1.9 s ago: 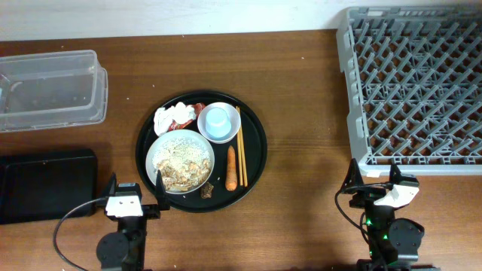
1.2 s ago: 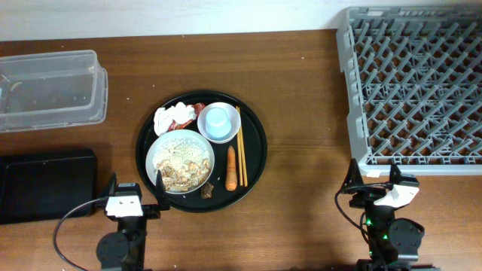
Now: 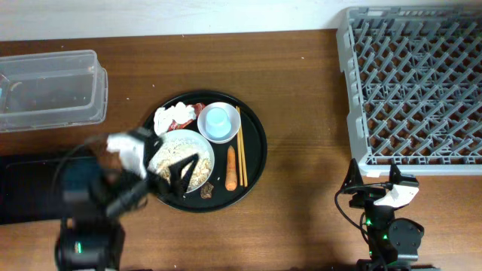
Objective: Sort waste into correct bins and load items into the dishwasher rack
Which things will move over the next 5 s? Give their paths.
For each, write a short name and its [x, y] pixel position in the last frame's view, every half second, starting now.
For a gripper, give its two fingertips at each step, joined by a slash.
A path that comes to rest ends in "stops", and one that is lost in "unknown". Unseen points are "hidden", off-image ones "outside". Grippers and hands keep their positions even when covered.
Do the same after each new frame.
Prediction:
robot's left gripper: [162, 140]/[195, 154] [185, 136]/[225, 146] [183, 143]/[221, 147] [188, 167]/[213, 168] [197, 166]/[220, 166] [200, 158]/[220, 161] [213, 163]/[228, 167] [208, 160]/[224, 164] [213, 164]/[229, 168] [213, 166]/[225, 169] [214, 167]/[217, 168]

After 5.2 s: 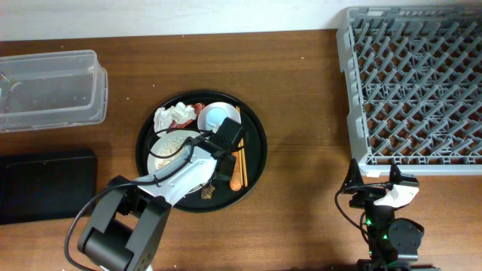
pale grey plate: [182, 162] [180, 160] [174, 153] [140, 143] [81, 150] [46, 161] [36, 164] [35, 164] [35, 163] [36, 160] [53, 152]
rice and food scraps: [183, 165] [181, 163] [175, 156] [142, 145] [84, 152] [50, 168] [42, 178] [43, 184] [45, 190] stops
robot's left gripper: [214, 167]/[216, 167] [213, 166]/[213, 166] [209, 158]/[209, 158] [187, 132]/[187, 132] [116, 134]/[116, 134] [64, 134]/[64, 134] [50, 126]/[50, 126] [15, 134]/[15, 134] [9, 140]/[9, 140] [9, 138]/[9, 138] [30, 126]/[30, 126]

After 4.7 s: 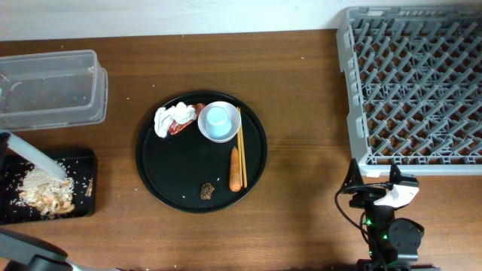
pale grey plate: [36, 156] [64, 150] [125, 146] [153, 152] [170, 158] [171, 162] stops
robot's left gripper: [7, 135]/[7, 135] [54, 123]/[54, 123] [146, 118]/[146, 118] [182, 137]/[182, 137] [201, 149]/[201, 149] [192, 155]/[198, 154] [191, 158]/[197, 157] [202, 185]/[217, 184] [198, 196]/[213, 195] stops

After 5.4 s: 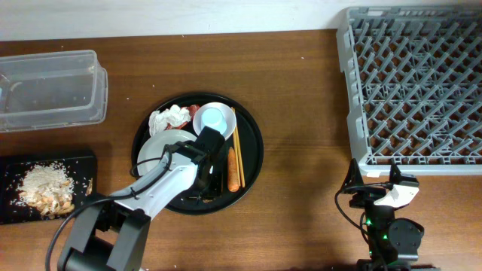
brown food lump: [207, 194] hidden hidden hidden [44, 194] hidden [44, 194] [44, 194] [44, 194] hidden hidden
orange carrot: [233, 169] [233, 169] [233, 169] [233, 169] [233, 169] [233, 169] [233, 169] [231, 170] [202, 154] [99, 131] [52, 160]
robot's left gripper: [204, 195]/[211, 195] [192, 156]/[200, 155] [41, 158]/[46, 150] [28, 192]/[31, 185] [51, 182]/[56, 170] [161, 136]/[174, 129] [226, 167]/[242, 167] [222, 173]/[237, 173] [219, 180]/[227, 180] [91, 127]/[98, 121] [42, 179]/[46, 172]

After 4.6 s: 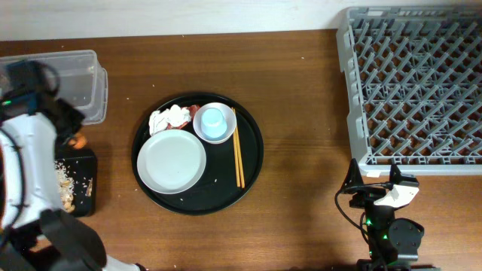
orange carrot: [66, 132] [49, 167] [56, 177] stops
crumpled white napkin: [169, 120] [169, 120] [169, 120] [169, 120] [169, 120] [170, 120] [153, 106] hidden hidden [70, 103] [69, 103]
robot's left gripper: [65, 138]/[70, 131] [44, 181]/[48, 175] [55, 192]/[66, 172] [119, 126]/[135, 111] [140, 117]/[171, 106] [150, 120]/[164, 115] [154, 117]/[154, 117] [62, 73]/[62, 73] [32, 100]/[57, 70] [139, 108]/[161, 92] [144, 124]/[169, 115]

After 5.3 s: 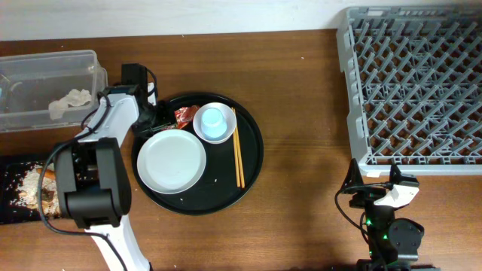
red wrapper: [180, 118] [181, 117] [163, 86] [65, 79] hidden hidden [78, 87] stops
robot's left gripper: [151, 129]/[175, 121] [164, 121]/[164, 121] [150, 92]/[150, 92] [43, 84]/[43, 84] [40, 109]/[62, 78] [157, 108]/[180, 87] [90, 140]/[123, 117] [74, 153]/[103, 123] stops
robot's right gripper: [354, 160]/[391, 165] [354, 160]/[391, 165] [354, 160]/[391, 165] [354, 160]/[391, 165] [354, 160]/[391, 165] [354, 160]/[391, 165] [354, 160]/[390, 165] [310, 185]/[328, 172] [331, 179]/[344, 171] [251, 114]/[289, 111] [202, 117]/[235, 108]

